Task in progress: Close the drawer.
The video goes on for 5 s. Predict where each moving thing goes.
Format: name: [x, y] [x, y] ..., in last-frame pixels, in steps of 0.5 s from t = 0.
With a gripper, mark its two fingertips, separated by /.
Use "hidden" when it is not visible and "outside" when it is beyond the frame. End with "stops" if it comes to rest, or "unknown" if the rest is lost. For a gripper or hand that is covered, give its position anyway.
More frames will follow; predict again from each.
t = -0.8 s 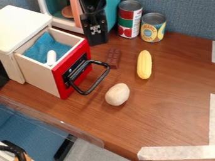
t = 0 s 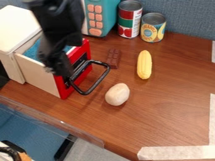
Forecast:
red-fronted wooden drawer with black handle: [59, 64] [59, 64] [59, 64] [59, 64] [44, 58] [33, 53] [28, 51] [26, 50] stops
black robot gripper: [67, 77]/[72, 74] [80, 74]/[84, 71] [84, 67]/[88, 65] [84, 60]/[88, 57] [56, 57]/[60, 55] [39, 56]/[43, 54] [36, 60]/[39, 58] [33, 64]/[37, 61] [33, 65]/[37, 62] [42, 56]/[46, 54] [64, 31]/[69, 28]

